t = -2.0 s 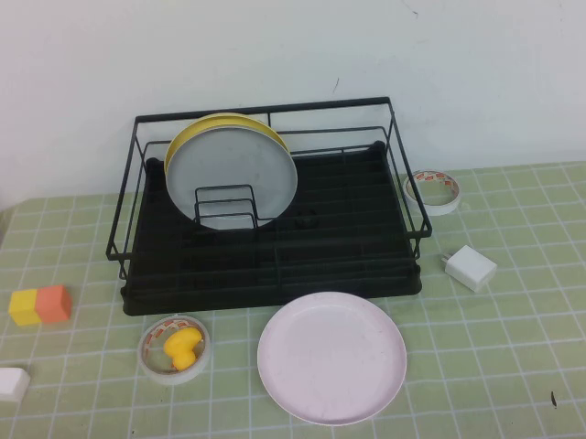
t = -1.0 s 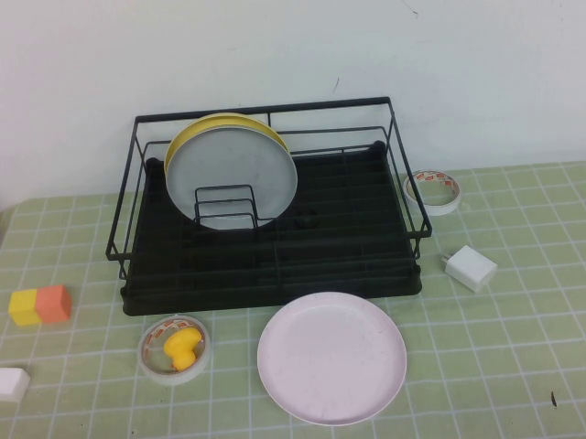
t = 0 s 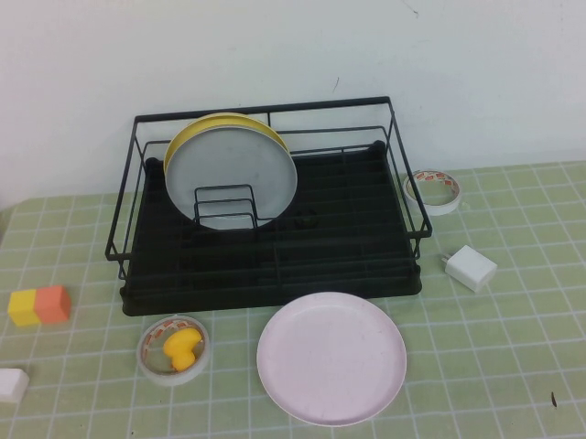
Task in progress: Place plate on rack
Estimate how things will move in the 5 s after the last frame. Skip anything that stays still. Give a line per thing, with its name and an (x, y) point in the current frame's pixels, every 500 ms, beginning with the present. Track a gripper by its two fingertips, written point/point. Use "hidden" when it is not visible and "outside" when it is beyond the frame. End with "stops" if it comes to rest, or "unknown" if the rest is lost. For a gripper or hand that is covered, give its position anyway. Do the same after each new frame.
pink plate: (331, 359) (331, 359) (331, 359) (331, 359) (331, 359) (332, 359) (332, 359) (334, 369) (304, 372) (233, 340) (180, 320)
robot's left gripper: outside outside outside outside (3, 381)/(3, 381) (3, 381)/(3, 381) (3, 381)/(3, 381) (21, 377)/(21, 377) (110, 374)/(116, 364) (116, 372)/(148, 337) (137, 321)/(146, 322)
robot's right gripper: outside outside outside (416, 356)/(418, 355) (377, 363)/(398, 355) (374, 373)/(392, 366) (394, 363)/(412, 354) (397, 359)/(401, 357) (373, 330)/(373, 330) (311, 227)/(312, 227) (254, 238)/(255, 237)

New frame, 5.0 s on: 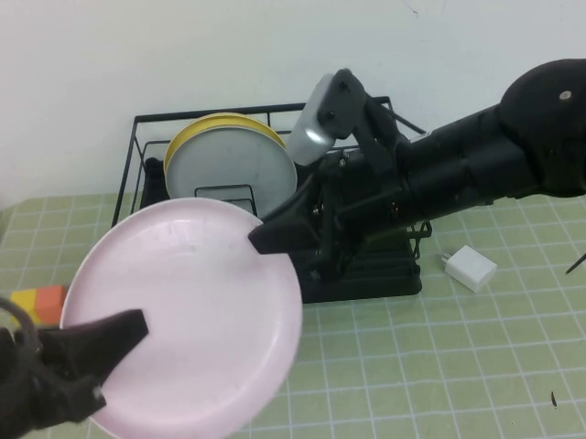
pink plate: (180, 320) (165, 283) (179, 146) (219, 157) (233, 178) (212, 199) (213, 193) stops
robot's left gripper: (137, 321)/(146, 322) (112, 251)/(124, 264) (147, 103)/(156, 116) (224, 118)/(228, 129) (232, 126)/(236, 136) (214, 126)/(223, 149) outside (31, 74)/(32, 74) (121, 213)/(121, 213) (97, 203)/(97, 203) outside
robot's right gripper: (254, 238)/(255, 237) (256, 165)/(270, 117) (404, 130)/(404, 129) (443, 136)/(443, 136) (458, 143)/(458, 142) (475, 161)/(475, 161) outside outside outside outside outside

